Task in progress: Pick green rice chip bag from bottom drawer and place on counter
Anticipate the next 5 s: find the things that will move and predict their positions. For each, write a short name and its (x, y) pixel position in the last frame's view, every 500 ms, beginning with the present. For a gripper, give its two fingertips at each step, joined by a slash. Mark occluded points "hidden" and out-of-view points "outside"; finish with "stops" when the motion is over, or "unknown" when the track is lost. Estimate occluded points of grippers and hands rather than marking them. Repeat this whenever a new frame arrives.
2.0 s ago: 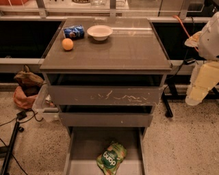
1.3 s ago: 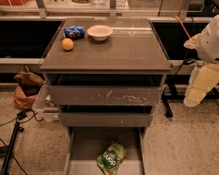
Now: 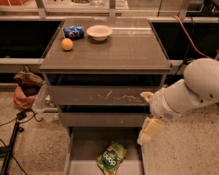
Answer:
robot gripper: (140, 143)/(141, 94) (136, 145)/(138, 97) (123, 153)/(128, 106) (113, 156)/(120, 116) (107, 158)/(116, 120) (105, 160)/(115, 123) (103, 165)/(114, 131) (103, 164)/(115, 133) (103, 164)/(115, 135) (102, 164)/(114, 136) (102, 165)/(113, 138)

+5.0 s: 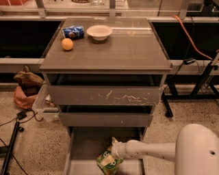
green rice chip bag: (112, 159) (112, 159) (112, 158) (112, 159) (112, 159) (113, 160) (115, 160) (120, 150) (124, 142) (126, 131) (129, 121)
robot gripper: (102, 165)/(113, 138) (99, 167)/(109, 142) (101, 167)/(112, 143) (104, 167)/(115, 144) (105, 164)/(115, 147) (107, 162)/(114, 151) (111, 161)/(116, 151) (117, 152)/(121, 144) (122, 144)/(126, 136) (125, 133)/(129, 126) (127, 123)/(131, 117)

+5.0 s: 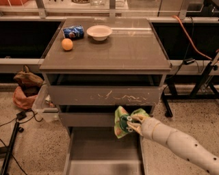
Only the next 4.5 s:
green rice chip bag: (129, 121) (130, 103) (130, 97) (131, 73) (128, 42) (119, 41) (110, 40) (105, 47) stops
robot gripper: (127, 123)/(131, 117) (128, 105)/(132, 99) (128, 99)/(132, 93) (128, 76)/(132, 68) (124, 45)/(128, 36) (116, 41)/(120, 33) (108, 37)/(111, 30) (102, 43)/(106, 36) stops

